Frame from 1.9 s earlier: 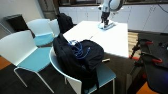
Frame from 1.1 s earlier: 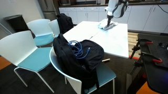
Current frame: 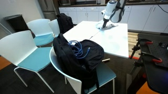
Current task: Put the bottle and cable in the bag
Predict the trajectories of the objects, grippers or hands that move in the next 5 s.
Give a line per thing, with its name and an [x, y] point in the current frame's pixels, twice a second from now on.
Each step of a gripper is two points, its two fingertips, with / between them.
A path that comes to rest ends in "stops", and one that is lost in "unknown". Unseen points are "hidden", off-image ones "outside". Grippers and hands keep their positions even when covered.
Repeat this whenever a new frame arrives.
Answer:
pale blue cloth: [106, 25] [106, 30] [106, 33] [106, 32] [106, 32] stops
gripper: [104, 26]/[104, 27] [103, 32]/[103, 33] [109, 36]/[110, 36] [113, 27]/[114, 28] [110, 30]/[111, 30] [105, 29]/[108, 31] [107, 19]/[110, 21] [110, 19]/[111, 21] [108, 24]/[108, 25] [106, 25]/[106, 26] [107, 26]/[106, 26]

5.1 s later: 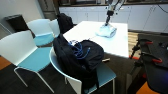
pale blue cloth: [107, 31] [107, 27] [110, 17] [112, 14] [113, 16] [110, 19] [107, 29] [106, 31] stops
gripper: [107, 25]/[107, 26] [108, 19]/[108, 19] [111, 7]/[111, 7] outside [113, 7]/[113, 7] [111, 8]/[111, 9] [107, 20]/[107, 20] [108, 20]/[108, 20] [109, 22]/[109, 23] [108, 26]/[107, 27] [108, 23]/[107, 25]

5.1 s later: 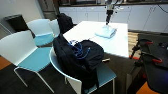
pale blue cloth: [106, 32] [106, 32] [106, 32] [106, 31] [106, 27] [106, 20] [104, 19] [106, 19] [109, 21] [103, 29] [102, 32]
gripper: [108, 23]/[107, 25] [108, 24]/[107, 26] [107, 26]/[107, 27] [107, 26]/[107, 26] [106, 19]/[106, 19] [105, 10]/[105, 11] [100, 9]/[101, 10] [103, 9]/[103, 10] [107, 9]/[107, 10] [99, 15]/[100, 19] [94, 15]/[97, 23]

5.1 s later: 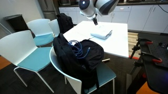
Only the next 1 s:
gripper: [93, 16]/[96, 23] [97, 11]/[99, 18] [98, 9]/[100, 16]

